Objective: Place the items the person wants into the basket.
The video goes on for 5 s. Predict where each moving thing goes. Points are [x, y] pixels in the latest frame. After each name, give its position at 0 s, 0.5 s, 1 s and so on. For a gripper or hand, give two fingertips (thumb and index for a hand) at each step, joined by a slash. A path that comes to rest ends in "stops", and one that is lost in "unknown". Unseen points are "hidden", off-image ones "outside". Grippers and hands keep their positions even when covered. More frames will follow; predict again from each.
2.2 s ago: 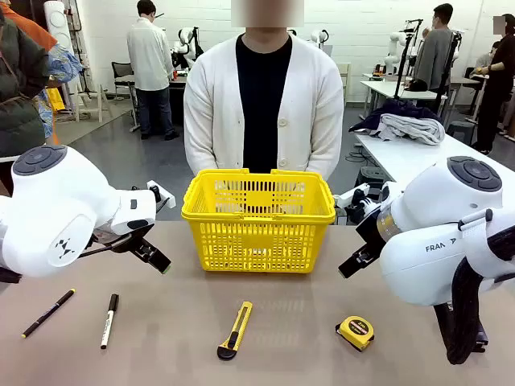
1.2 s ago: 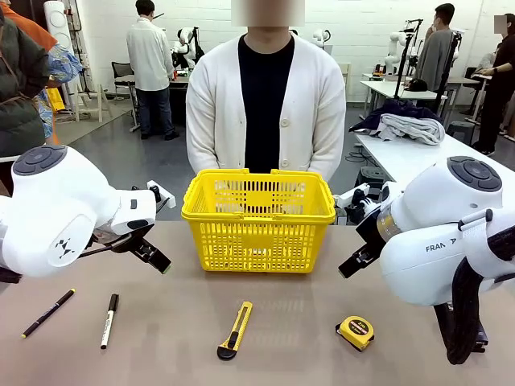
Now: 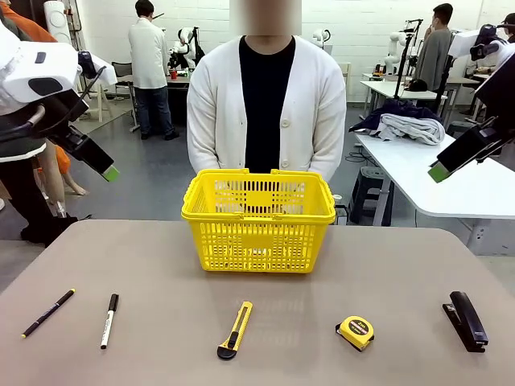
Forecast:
person's hand: outside outside outside outside outside outside [143, 212]/[125, 232] [110, 246]/[75, 271] stops
robot's left gripper: [113, 177]/[84, 157] [105, 171]/[94, 164] outside/[17, 157] outside outside outside outside outside outside outside outside
robot's right gripper: [473, 157]/[434, 175] [484, 167]/[469, 173] outside outside outside stops

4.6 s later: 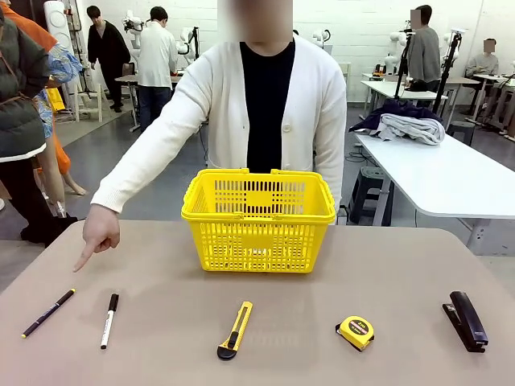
person's hand: [113, 247]/[74, 271] [113, 249]/[73, 274] [112, 251]/[71, 276] [111, 253]/[70, 278] [110, 254]/[70, 280] [110, 255]/[70, 281] outside outside outside outside outside
robot's left gripper: outside outside [6, 270]/outside [12, 277]/outside [12, 277]/outside [30, 289]/[11, 275] [41, 299]/[23, 284] [49, 299]/[29, 284] [51, 300]/[31, 285] [52, 300]/[32, 285] [62, 306]/[42, 289]

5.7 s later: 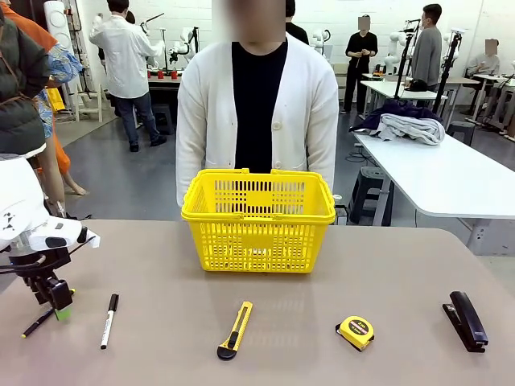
black pen with yellow ends: [48, 314] [46, 312] [40, 302] [25, 255] [14, 192] [9, 161] [9, 160] [45, 155] [170, 147] [221, 167] [242, 186]
robot's left gripper: [58, 315]/[53, 310] [52, 312]/[51, 311] [48, 312]/[46, 310] [34, 279]/[32, 277] [15, 186]/[14, 184] [13, 166]/[13, 164] [13, 166]/[13, 165] [52, 158]/[52, 156] [167, 151]/[169, 148] [226, 171]/[227, 169] [244, 190]/[245, 187]

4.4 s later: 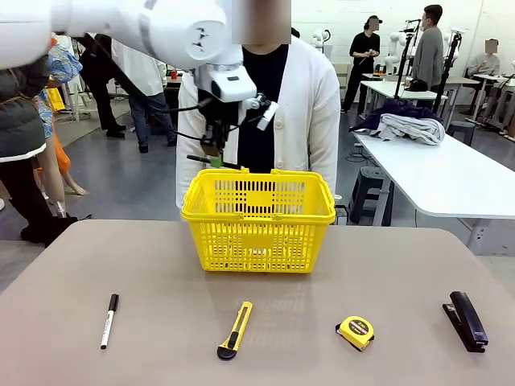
black pen with yellow ends: [216, 162] [241, 183] [244, 196] [234, 212] [236, 220] [239, 224] [241, 250] [241, 258] stops
robot's left gripper: [217, 167]/[219, 165] [242, 187]/[243, 184] [246, 200]/[247, 198] [235, 215]/[235, 214] [236, 223]/[236, 222] [240, 227]/[243, 217] [241, 225]/[245, 214] [242, 225]/[247, 211] [241, 215]/[247, 201] [187, 161]/[197, 145] [73, 160]/[90, 137]

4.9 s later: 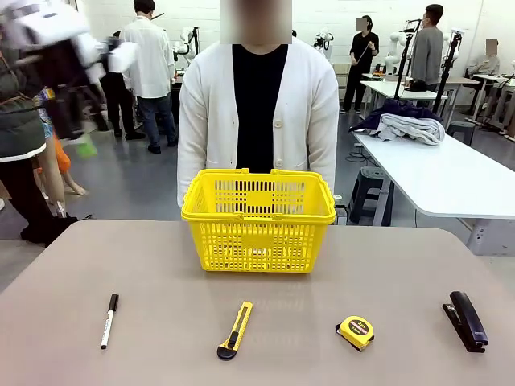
person's hand: outside outside outside outside outside outside outside outside outside [231, 175]/[234, 193] [232, 231]/[228, 268]
robot's left gripper: [93, 155]/[109, 133] [42, 179]/[58, 155] [40, 181]/[56, 157] [41, 177]/[54, 155] outside/[19, 139] outside outside outside stops

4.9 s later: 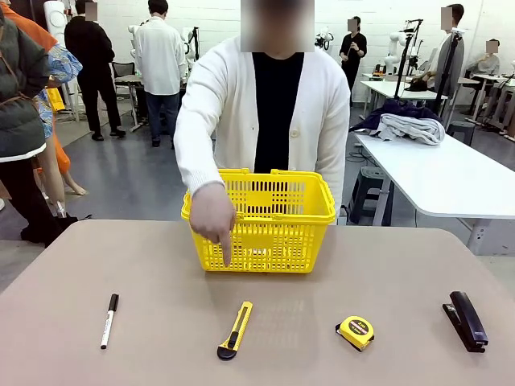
person's hand: [231, 230]/[227, 266] [235, 237]/[231, 273] [238, 244]/[234, 280] [240, 247]/[236, 282] [239, 248]/[235, 283] [243, 233]/[240, 266] [243, 209]/[241, 235] [216, 162]/[220, 170] outside outside outside
robot's left gripper: outside outside outside [97, 169]/[97, 154] [149, 236]/[134, 219] [159, 249]/[138, 227] [191, 267]/[163, 247] [219, 293]/[189, 271] [246, 325]/[216, 301] [253, 336]/[223, 310] [253, 336]/[222, 310]

